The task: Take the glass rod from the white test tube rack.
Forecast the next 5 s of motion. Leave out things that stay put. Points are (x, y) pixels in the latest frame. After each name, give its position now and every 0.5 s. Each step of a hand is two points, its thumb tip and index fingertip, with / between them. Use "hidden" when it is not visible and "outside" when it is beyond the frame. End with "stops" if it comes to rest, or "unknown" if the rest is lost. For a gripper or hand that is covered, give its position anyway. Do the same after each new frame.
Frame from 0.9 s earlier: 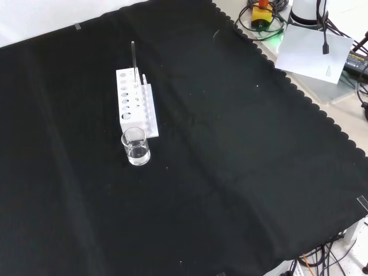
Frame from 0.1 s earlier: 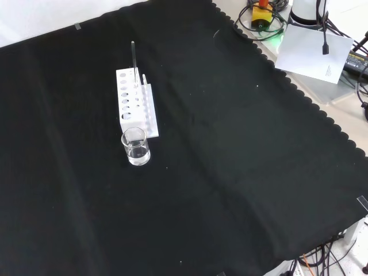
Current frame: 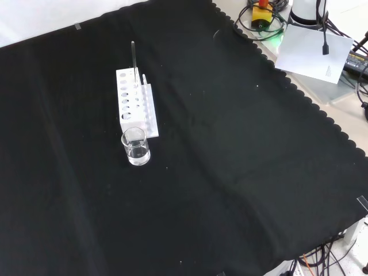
white robot hand: outside outside outside (148, 2)/(104, 0) (144, 13)/(101, 2) (143, 22)/(102, 13) (142, 34)/(103, 27) (141, 47)/(107, 45) (139, 47)/(116, 47) (138, 50)/(122, 52) (135, 52)/(125, 53)

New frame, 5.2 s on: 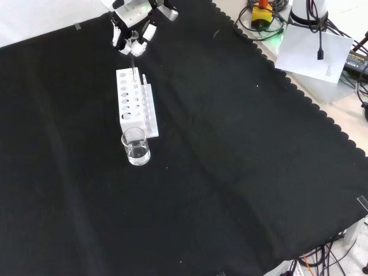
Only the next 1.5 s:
glass rod: (133, 72) (131, 66) (131, 53) (132, 42)
white robot hand: (135, 52)/(127, 52) (135, 47)/(126, 48) (136, 33)/(128, 33) (139, 20)/(130, 21)

